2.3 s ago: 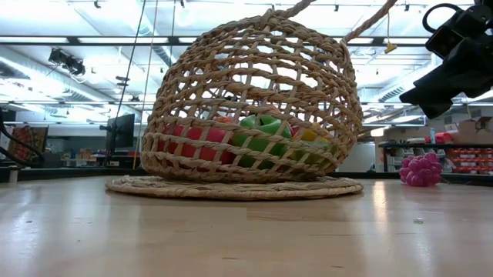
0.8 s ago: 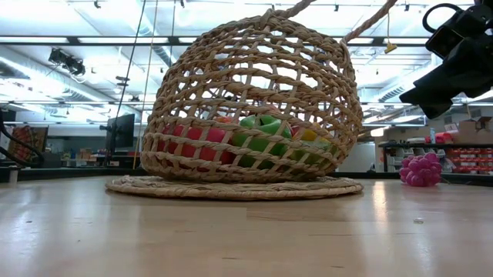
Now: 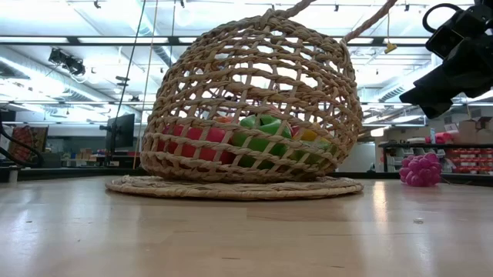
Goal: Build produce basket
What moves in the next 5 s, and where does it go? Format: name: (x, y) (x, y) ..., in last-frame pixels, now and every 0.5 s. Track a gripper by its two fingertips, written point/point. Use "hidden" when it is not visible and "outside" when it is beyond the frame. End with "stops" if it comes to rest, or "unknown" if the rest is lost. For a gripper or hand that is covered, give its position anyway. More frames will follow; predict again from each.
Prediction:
round red fruit: hidden (297, 12) (297, 77) (295, 91) (292, 95) (290, 97) (293, 98) (296, 105) stops
robot's left gripper: outside (285, 25)/outside (292, 91)/(317, 67) (289, 96)/(313, 75) (282, 102)/(305, 87) (286, 99)/(306, 86) (289, 97)/(310, 83) (292, 90)/(312, 80) (308, 36)/(318, 36) outside outside

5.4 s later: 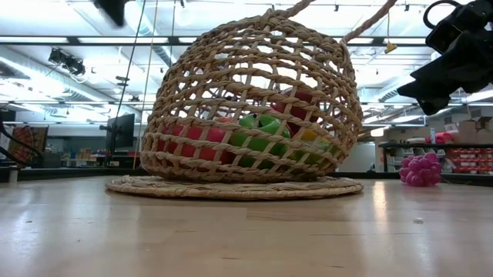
dark red pear: hidden hidden hidden hidden hidden hidden (2, 102) (214, 0) hidden hidden hidden
robot's left gripper: (136, 37)/outside (27, 101)/outside outside outside outside outside outside (211, 13)/outside outside outside outside

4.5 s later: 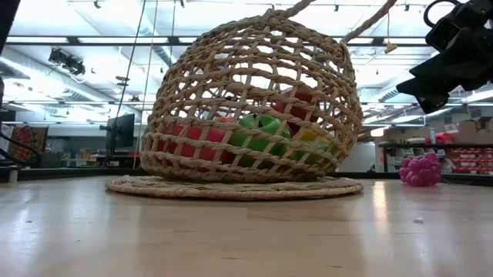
dark red pear: hidden hidden hidden hidden (309, 4) (290, 21) (280, 59) (273, 78) (266, 96) (263, 106) (263, 109)
robot's left gripper: outside outside outside outside (303, 9)/outside (271, 42)/(296, 14) (275, 70)/(302, 48) (279, 103)/(306, 87) (276, 105)/(294, 95) (259, 110)/(275, 102) (258, 62)/(275, 51)

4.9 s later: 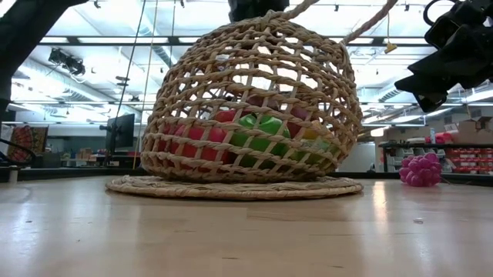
robot's left gripper: (259, 73)/(277, 60) (249, 29)/(261, 23) (223, 1)/outside (203, 13)/(213, 14) (169, 56)/(182, 52) (149, 87)/(161, 74) (143, 104)/(153, 88) (142, 110)/(151, 93) (145, 109)/(148, 89) (145, 99)/(148, 103) (145, 99)/(148, 104)

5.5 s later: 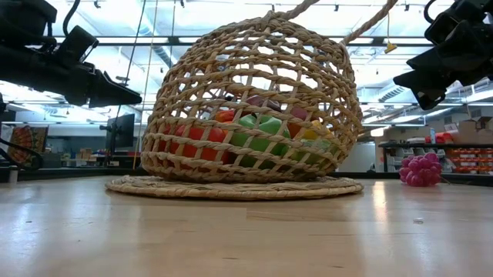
robot's right gripper: (407, 67)/(395, 81) (407, 67)/(395, 81) (399, 4)/(386, 25) (403, 9)/(388, 30) (399, 111)/(393, 119) (412, 114)/(406, 126) (405, 151)/(407, 154) (401, 150)/(409, 147) (407, 150)/(419, 145) (407, 168)/(432, 164) (411, 170)/(430, 166)

